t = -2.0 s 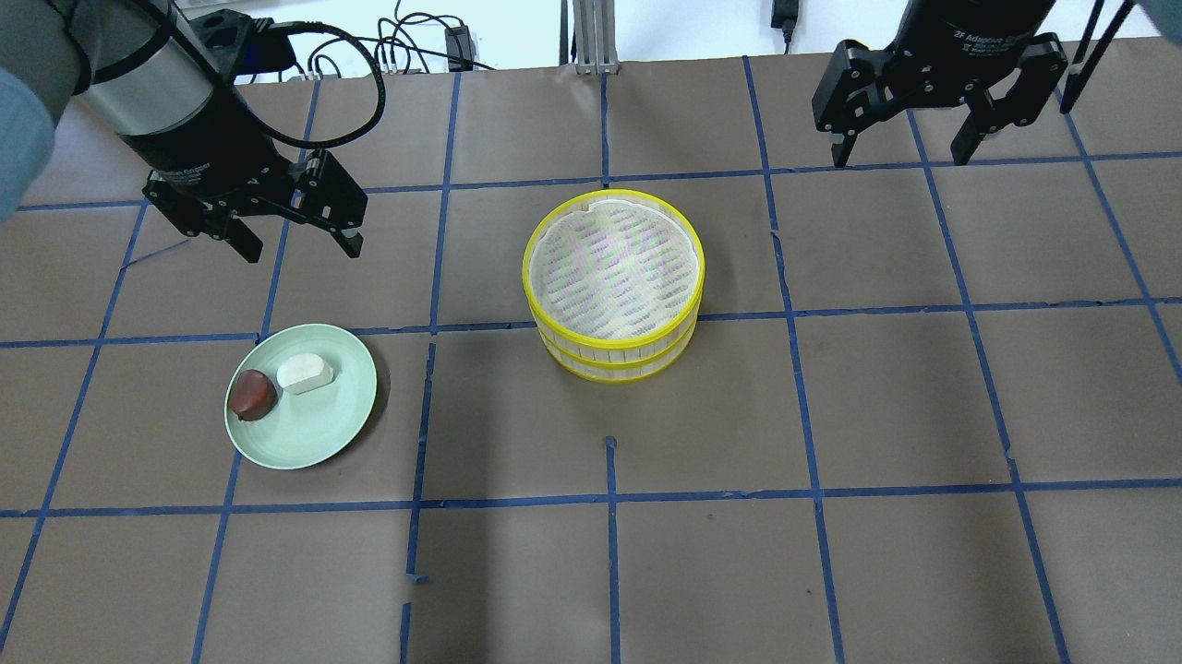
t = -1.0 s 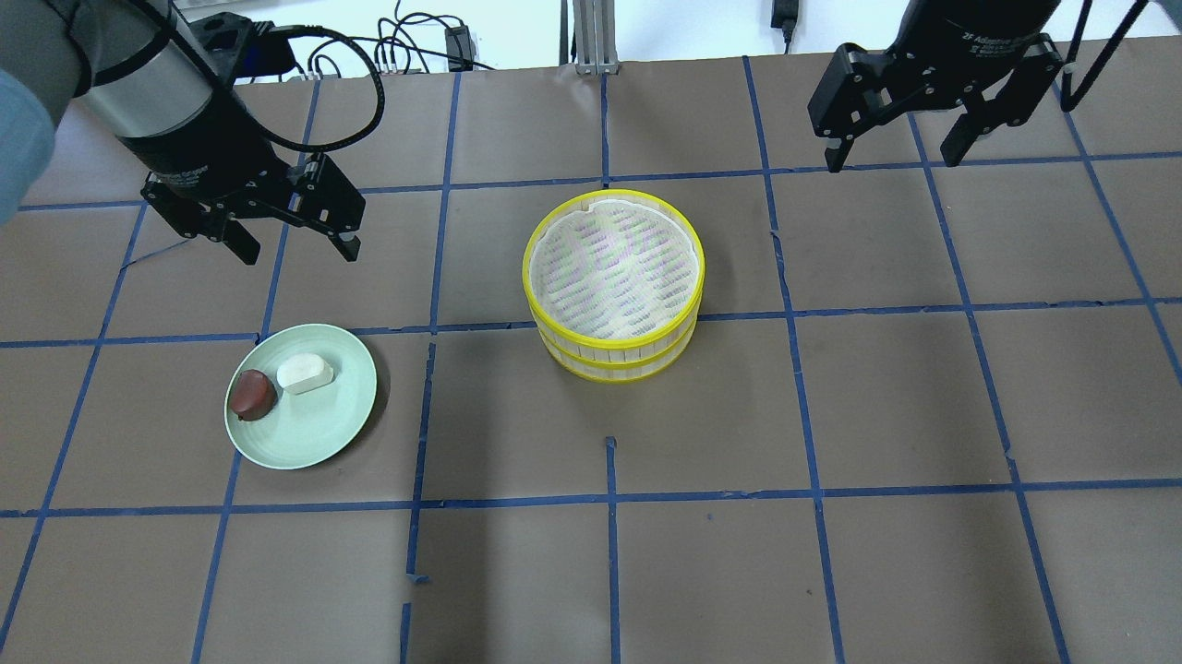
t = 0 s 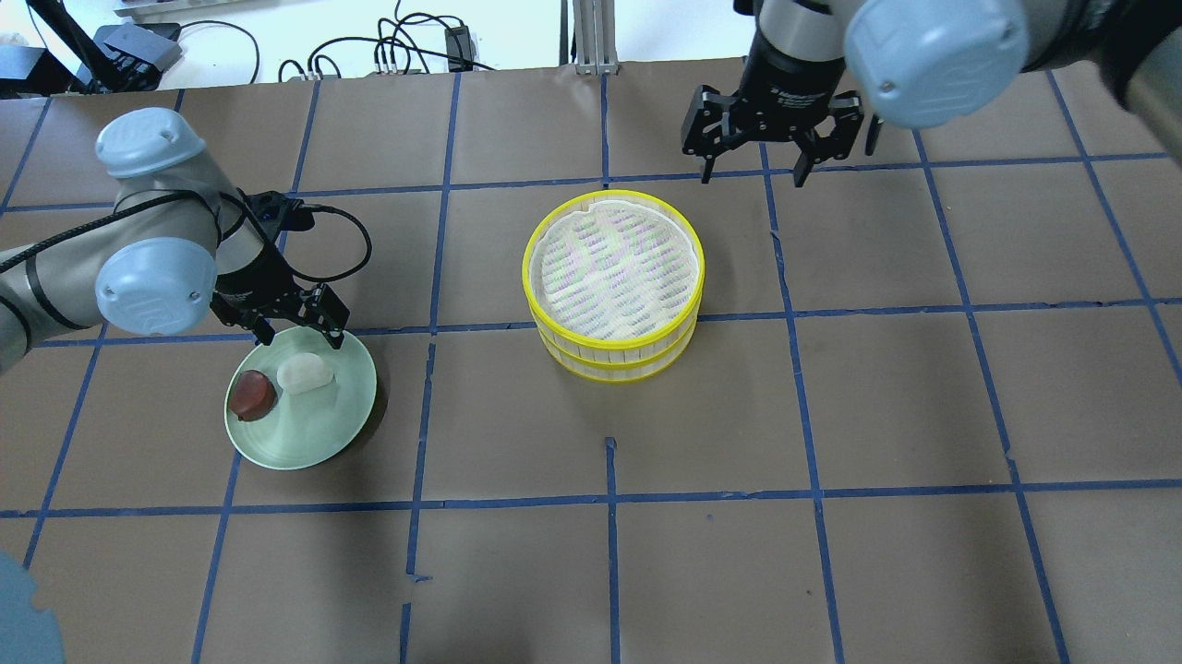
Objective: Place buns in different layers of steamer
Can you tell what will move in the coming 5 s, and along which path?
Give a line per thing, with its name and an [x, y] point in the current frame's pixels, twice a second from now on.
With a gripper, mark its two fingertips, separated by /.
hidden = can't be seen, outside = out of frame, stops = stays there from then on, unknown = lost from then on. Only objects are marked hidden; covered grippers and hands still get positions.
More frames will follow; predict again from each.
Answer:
white bun: [305, 373] [305, 373] [305, 373] [303, 325] [301, 277] [359, 265] [417, 254] [528, 247] [576, 249] [615, 247] [615, 247]
yellow-rimmed steamer layer: [613, 277] [613, 277] [613, 277] [613, 277] [613, 277] [662, 263] [712, 249] [801, 240] [807, 243] [794, 238] [700, 201]
robot's left gripper: [275, 340]/[338, 343] [268, 356]/[331, 361] [284, 367]/[334, 370] [297, 332]/[307, 332] [302, 271]/[312, 272] [365, 257]/[374, 256] [419, 247]/[428, 246] [534, 240]/[543, 238] [579, 258]/[606, 248] [522, 250]/[587, 237] [385, 252]/[454, 259]
robot's right gripper: [711, 176]/[796, 181] [665, 209]/[741, 220] [665, 227]/[737, 239] [677, 251]/[738, 258] [694, 274]/[711, 276] [708, 271]/[714, 271] [791, 237]/[798, 237] [893, 222]/[899, 221] [897, 225]/[904, 224] [885, 217]/[892, 217] [780, 203]/[787, 204]

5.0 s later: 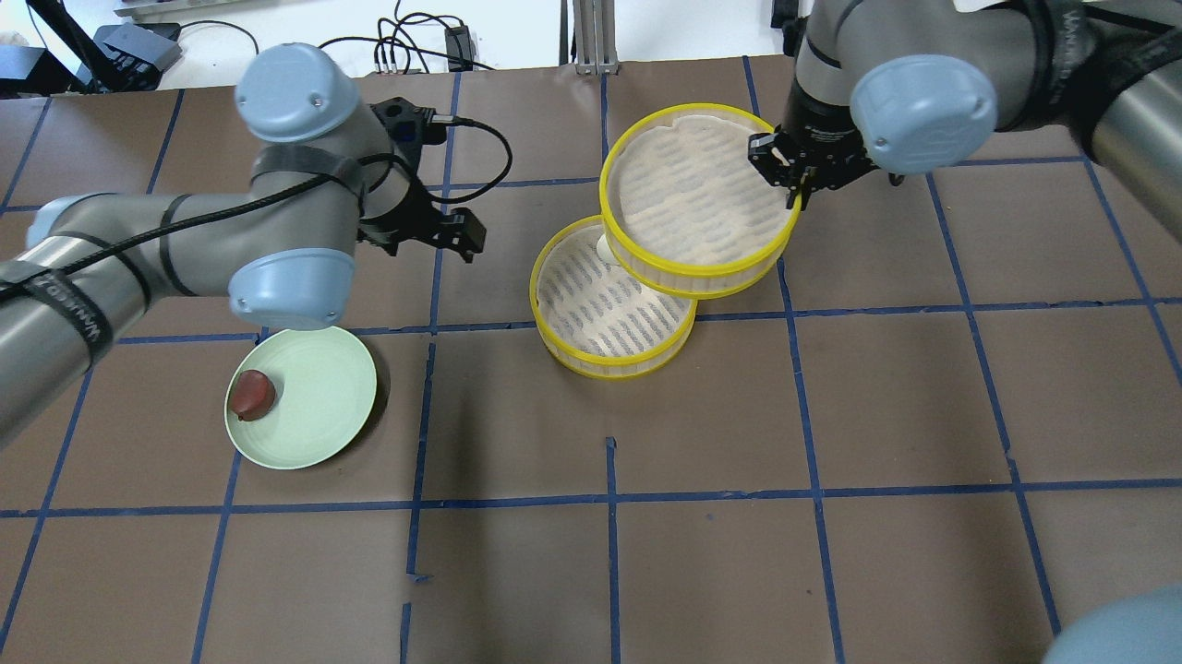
reddish-brown bun: [253, 395] [253, 395] [253, 395] [253, 395] [262, 396] [269, 393] [281, 320] [358, 263] [460, 218] [548, 207] [556, 212]
yellow-rimmed steamer layer: [700, 201] [630, 217] [615, 253] [612, 262] stops
robot's left gripper: [385, 252]/[454, 259] [270, 307]/[334, 321] [200, 367]/[260, 380] [214, 395]/[274, 399] [244, 400]/[282, 401] [266, 395]/[272, 395] [265, 325]/[270, 325] [344, 250]/[349, 249] [454, 219]/[459, 217] [547, 206]/[552, 202] [543, 219]/[581, 191]
robot's right gripper: [780, 203]/[787, 204] [705, 236]/[711, 237] [703, 256]/[709, 257] [700, 272]/[706, 273] [699, 273]/[705, 273] [698, 274]/[704, 275] [697, 274]/[703, 275] [690, 274]/[711, 277] [722, 225]/[771, 230] [837, 186]/[901, 189] [827, 190]/[903, 194]

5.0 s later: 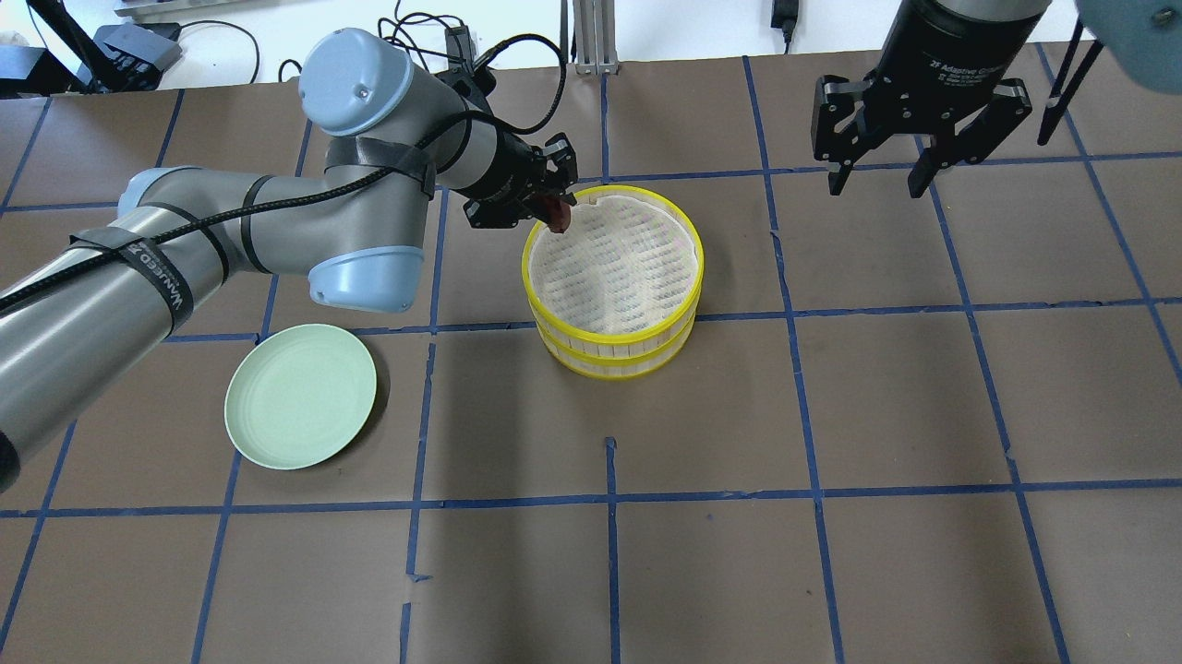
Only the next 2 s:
reddish-brown bun: [556, 212] [575, 251] [582, 262] stops
robot's left gripper: [543, 219]/[581, 191] [550, 235]/[610, 199] [522, 220]/[589, 201] [388, 197]/[461, 181] [275, 220]/[362, 200]
robot's right gripper: [827, 190]/[903, 194] [819, 184]/[924, 189] [818, 186]/[923, 190] [833, 189]/[939, 191] [834, 190]/[940, 190]

